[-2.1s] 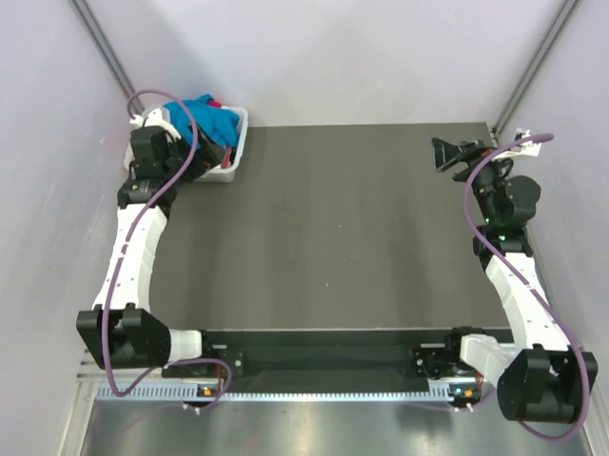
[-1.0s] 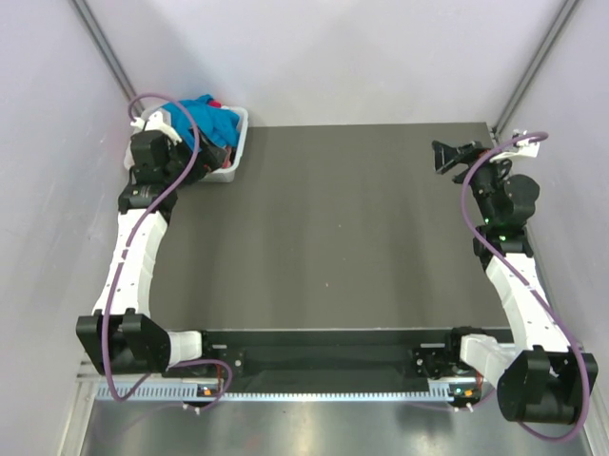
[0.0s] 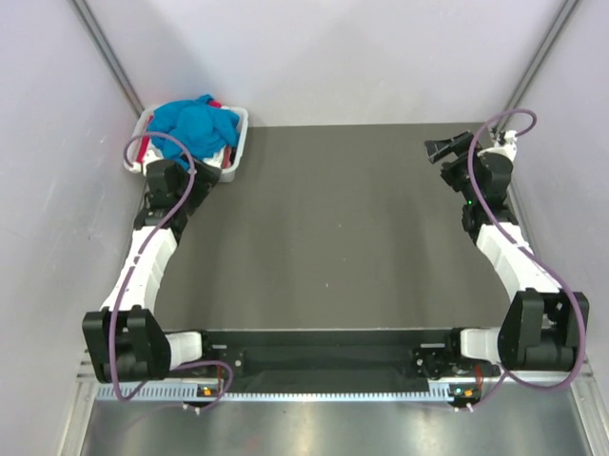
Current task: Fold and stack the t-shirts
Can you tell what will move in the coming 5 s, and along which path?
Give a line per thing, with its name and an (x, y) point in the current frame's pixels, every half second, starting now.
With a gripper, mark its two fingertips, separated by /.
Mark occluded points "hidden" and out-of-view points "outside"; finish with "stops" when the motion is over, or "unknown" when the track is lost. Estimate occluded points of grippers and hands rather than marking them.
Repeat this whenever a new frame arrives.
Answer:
robot's left gripper: (201, 192)/(220, 170) (206, 182)/(223, 158) (201, 173)/(224, 156) (226, 181)/(237, 178) (219, 177)/(235, 171) (191, 174)/(221, 160) (168, 157)/(191, 140) (214, 127)/(245, 122) (203, 79)/(235, 87) (174, 64)/(208, 63) (162, 62)/(191, 57)
robot's right gripper: (427, 142)/(443, 161) (430, 137)/(448, 155) (439, 134)/(458, 151) (429, 136)/(455, 143) (403, 141)/(434, 140) (393, 146)/(424, 144) (379, 148)/(407, 146) (378, 147)/(406, 145) (374, 150)/(401, 149) stops

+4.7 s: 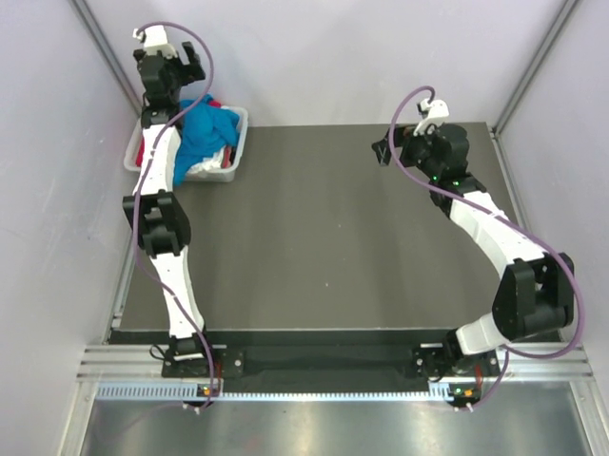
blue t-shirt: (193, 130) (193, 130) (193, 130) (193, 130) (194, 130) (194, 130) (184, 84) (203, 74) (267, 146) (328, 234) (339, 232)
robot's left gripper: (162, 59)/(194, 55) (191, 93)/(220, 89) (166, 131)/(193, 120) (163, 141)/(186, 132) (169, 135)/(185, 127) (177, 128)/(177, 127) (161, 59)/(161, 59) outside (258, 93)/(259, 93) (337, 211)/(337, 211) (335, 190)/(336, 190)
robot's right gripper: (373, 145)/(402, 140) (371, 145)/(399, 141) (368, 151)/(396, 147) (367, 151)/(394, 147) (364, 149)/(390, 146) (365, 150)/(391, 147) (369, 149)/(396, 148) (387, 142)/(417, 145) (398, 148)/(429, 152) (394, 175)/(424, 178) (395, 185)/(424, 189)

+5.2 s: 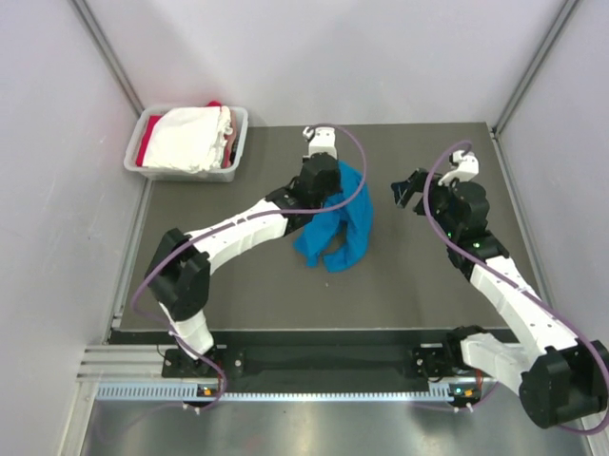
blue t-shirt: (338, 219) (337, 226) (337, 226) (337, 226) (337, 226) (337, 226) (337, 226) (331, 221) (326, 216) stops
robot's left gripper: (332, 170)/(333, 170) (309, 203)/(339, 206) (284, 217)/(311, 212) (270, 233)/(296, 223) (295, 239)/(311, 234) (306, 236)/(323, 232) (308, 228)/(323, 224) (322, 225)/(332, 224) (302, 208)/(302, 208) (272, 235)/(290, 233) (274, 249)/(288, 247)
robot's right gripper: (393, 184)/(422, 187) (387, 188)/(415, 191) (350, 206)/(377, 205) (325, 212)/(354, 210) (361, 198)/(393, 198) (352, 210)/(383, 209) (353, 211)/(383, 211) (361, 216)/(390, 218) (351, 226)/(378, 225) (340, 227)/(364, 224) (344, 231)/(359, 228)

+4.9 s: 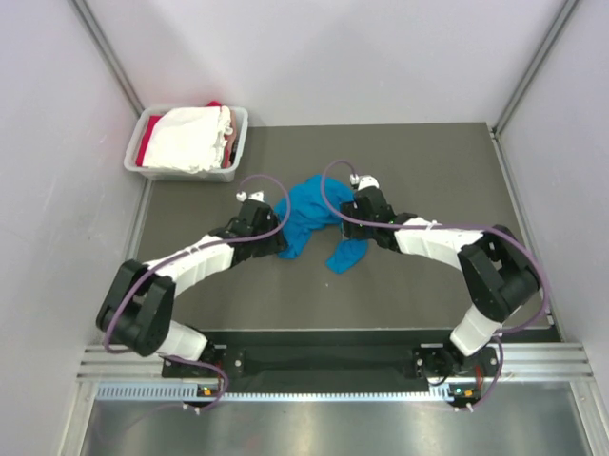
blue t-shirt: (322, 217) (322, 217) (322, 217) (322, 217) (319, 217) (311, 225) (317, 252) (326, 250) (344, 248) (347, 259) (347, 259)
robot's left gripper: (273, 248)/(287, 245) (299, 250)/(312, 249) (290, 253)/(303, 252) (300, 249)/(305, 249) (304, 222)/(304, 222) (242, 182)/(242, 182) (244, 248)/(244, 248) (268, 267)/(268, 267) (240, 234)/(240, 234) (259, 280)/(259, 280) (250, 280)/(250, 280)
robot's right gripper: (343, 230)/(360, 228) (355, 230)/(356, 229) (356, 228)/(357, 228) (357, 228)/(357, 228) (360, 213)/(360, 213) (374, 190)/(374, 190) (389, 214)/(390, 214) (395, 209)/(395, 209) (446, 236)/(447, 237) (391, 201)/(424, 204) (293, 218)/(319, 204)

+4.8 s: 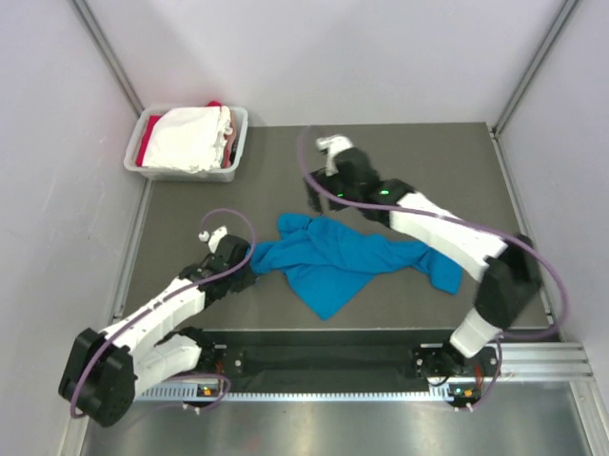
blue t-shirt: (347, 259) (347, 259) (349, 260) (350, 262) (347, 268) (344, 273) stops
robot's left gripper: (254, 278)/(254, 278) (234, 288)/(251, 278) (227, 275)/(246, 263) (240, 267)/(260, 259) (239, 265)/(259, 256) (236, 265)/(255, 255) (238, 262)/(257, 252) (248, 262)/(265, 253) stops
robot's right gripper: (309, 202)/(339, 190) (295, 223)/(317, 210) (315, 223)/(315, 223) (376, 234)/(376, 234) (367, 293)/(367, 293) (362, 273)/(378, 269) (365, 261)/(381, 259) (364, 269)/(373, 268) (334, 262)/(334, 262) (329, 275)/(346, 265) (327, 266)/(340, 258)

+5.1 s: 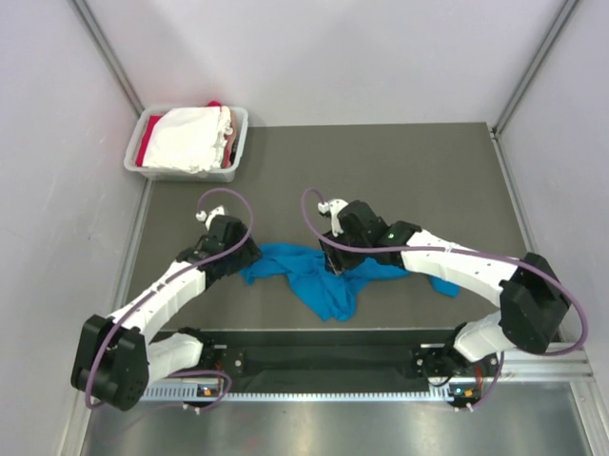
blue t-shirt: (341, 273) (342, 273) (343, 273) (343, 273) (343, 272) (345, 271) (349, 265) (351, 262) (350, 264) (340, 228) (326, 178)
robot's left gripper: (243, 262)/(260, 253) (243, 263)/(260, 254) (244, 263)/(261, 254) (244, 265)/(261, 257) (243, 267)/(260, 259) (242, 267)/(260, 259) (228, 270)/(243, 258) (227, 278)/(239, 266) (228, 268)/(234, 259) (234, 264)/(234, 264) (201, 156)/(201, 156)
robot's right gripper: (326, 267)/(339, 259) (334, 264)/(358, 253) (346, 247)/(368, 242) (350, 281)/(367, 283) (348, 276)/(353, 276) (345, 268)/(345, 268) (375, 226)/(375, 226) (415, 231)/(415, 231) (413, 232)/(413, 232) (412, 231)/(412, 231) (426, 137)/(426, 137)

